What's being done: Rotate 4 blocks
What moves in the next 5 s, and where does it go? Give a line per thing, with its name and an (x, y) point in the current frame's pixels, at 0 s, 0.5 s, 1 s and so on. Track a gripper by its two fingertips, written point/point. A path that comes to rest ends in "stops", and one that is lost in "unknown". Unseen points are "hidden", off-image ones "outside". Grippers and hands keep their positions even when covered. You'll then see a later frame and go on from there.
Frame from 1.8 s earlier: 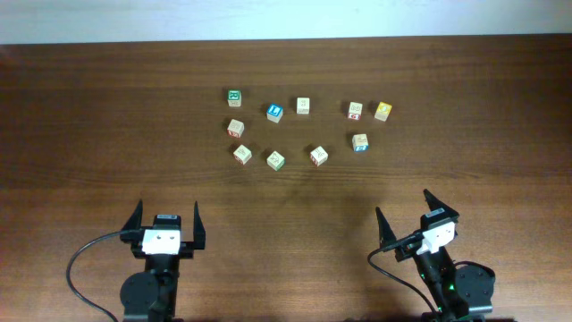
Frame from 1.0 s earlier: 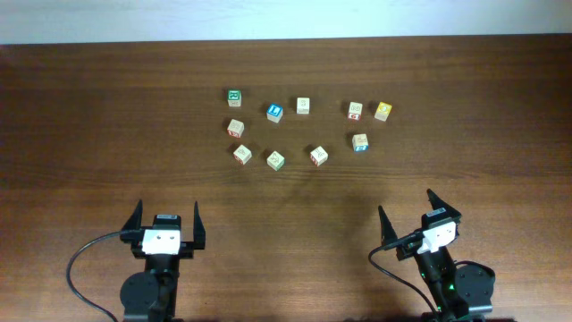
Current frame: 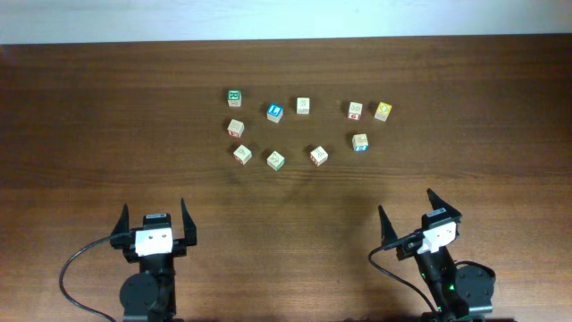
red and blue letter block: (319, 156) (319, 156) (319, 156) (319, 156) (319, 156) (319, 157) (333, 183) (342, 205) stops
blue and yellow letter block: (360, 142) (360, 142) (360, 142) (360, 142) hidden hidden hidden (360, 142) (360, 142) (361, 154) (368, 174)
robot's left gripper: (129, 205)/(180, 200) (129, 189)/(184, 192) (145, 127)/(196, 137) (175, 123)/(219, 132) stops
robot's right gripper: (381, 207)/(426, 190) (378, 203)/(423, 178) (363, 135)/(400, 117) (299, 137)/(328, 126) (298, 146)/(323, 135) (306, 157)/(322, 150) (325, 179)/(335, 178) (334, 200)/(353, 198) (341, 122)/(366, 121) (353, 148)/(363, 147) (359, 184)/(376, 183)

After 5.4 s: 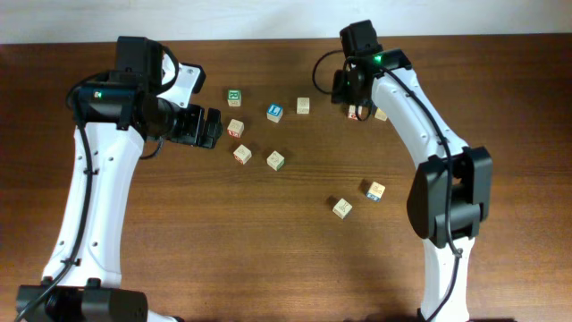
red letter block: (355, 111) (352, 117) (336, 143) (315, 190) (319, 199) stops
green letter block: (275, 160) (275, 160) (275, 160) (275, 160) (274, 161) (272, 162) (270, 161) (281, 177) (299, 203) stops
robot's right gripper: (339, 94)/(361, 97) (345, 104)/(362, 107) (320, 143)/(331, 144) (309, 203)/(328, 200) (259, 153)/(286, 154) (266, 158)/(277, 156) (260, 160)/(275, 156) (270, 175)/(279, 173) (290, 206)/(307, 203) (269, 140)/(292, 137) (366, 187)/(390, 190)

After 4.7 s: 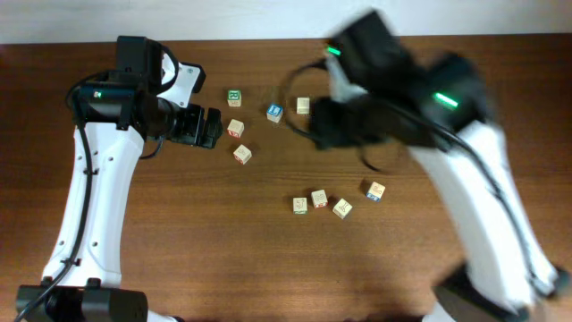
blue and yellow letter block: (375, 191) hidden hidden hidden (375, 191) (376, 192) (376, 192) (363, 198) (348, 202) stops
robot's left gripper: (176, 122)/(221, 131) (181, 120)/(225, 129) (192, 113)/(234, 121) stops
robot's right gripper: (312, 132)/(339, 130) (348, 196)/(366, 198) (332, 216)/(351, 215) (343, 206)/(361, 199) (339, 201)/(358, 199) (371, 170)/(387, 175) (371, 188)/(385, 192) (358, 197)/(371, 198) (341, 198)/(353, 200) (328, 168)/(344, 170) (312, 178)/(317, 178)

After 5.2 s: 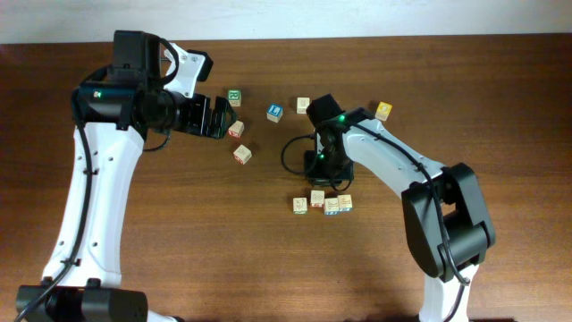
robot's left gripper: (193, 109)/(235, 117) (193, 109)/(235, 117) (193, 109)/(235, 117) (134, 116)/(182, 106) (135, 118)/(183, 108) (136, 119)/(184, 108) (136, 119)/(184, 108) (136, 119)/(184, 108) (136, 119)/(184, 108) (136, 119)/(184, 108) (180, 126)/(180, 126)
robot's right gripper: (313, 184)/(317, 185) (314, 195)/(319, 195) (305, 182)/(313, 181) (271, 196)/(278, 195) (289, 206)/(296, 205) (312, 172)/(319, 171) (335, 223)/(342, 222) (332, 222)/(339, 221) (333, 220)/(338, 219) (360, 189)/(365, 189) (372, 199)/(378, 200)

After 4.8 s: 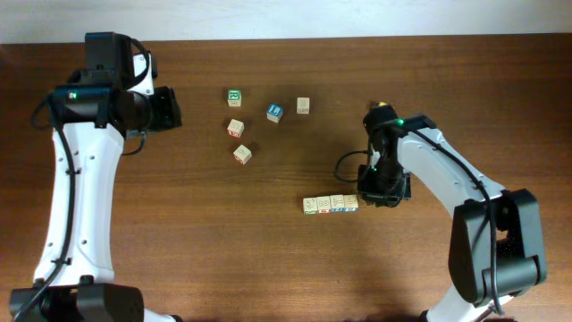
red and blue letter block: (337, 203) (337, 203) (333, 204) (321, 204) (312, 204) stops
blue and yellow letter block: (350, 203) (350, 203) (347, 204) (335, 205) (325, 205) stops
red letter block: (324, 205) (324, 205) (320, 205) (308, 205) (298, 205) stops
green letter block: (310, 206) (310, 206) (306, 206) (295, 205) (285, 205) stops
robot's left gripper: (156, 119)/(180, 113) (226, 158)/(226, 158) (254, 179)/(254, 179) (265, 189)/(265, 189) (265, 192)/(265, 192) (267, 202)/(267, 202) (270, 208)/(270, 208) stops
robot's right gripper: (369, 203)/(374, 204) (368, 196)/(370, 197) (355, 202)/(356, 202) (341, 207)/(343, 207) (328, 205)/(328, 205) (328, 205)/(328, 205) (328, 205)/(328, 205) (328, 205)/(328, 206) (332, 212)/(332, 212) (336, 207)/(336, 207) (330, 206)/(331, 206)

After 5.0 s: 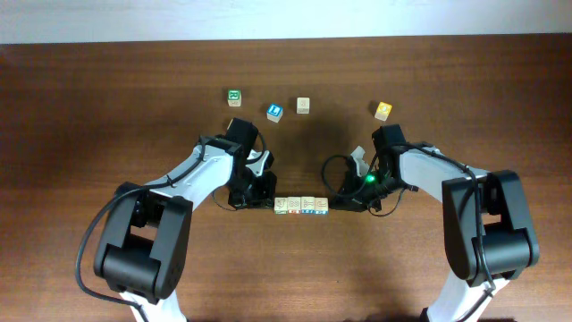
red and blue letter block: (307, 205) (307, 205) (306, 206) (305, 205) (302, 202) (297, 199) (291, 196) (286, 196) (282, 196) (275, 199) (272, 199)
blue and yellow letter block: (322, 206) (320, 207) (320, 207) (318, 206) (315, 201) (310, 197) (304, 194) (299, 194) (293, 193) (277, 194) (273, 194)
red letter block: (294, 205) (293, 205) (292, 206) (291, 205) (288, 203) (283, 201) (280, 199) (275, 199) (273, 199) stops
green letter block: (281, 206) (279, 206) (279, 206) (278, 206) (276, 205) (272, 204) (269, 203) (265, 203) (263, 203) (271, 206) (270, 206)
robot's left gripper: (273, 206)/(273, 206) (272, 206)/(272, 206) (272, 207)/(272, 207) (272, 207)/(272, 207) (271, 207)/(271, 207) (266, 207)/(266, 207) (263, 206)/(263, 206) (259, 206)/(259, 206) (257, 206)/(257, 206) (264, 206)/(264, 206) (249, 200)/(249, 200)
robot's right gripper: (330, 206)/(331, 206) (327, 208)/(328, 208) (327, 210)/(327, 210) (327, 207)/(327, 207) (324, 204)/(325, 204) (317, 197)/(317, 197) (311, 194)/(311, 194) (305, 194)/(305, 194) (298, 193)/(299, 193) (280, 192)/(280, 193) (278, 193)/(278, 193)

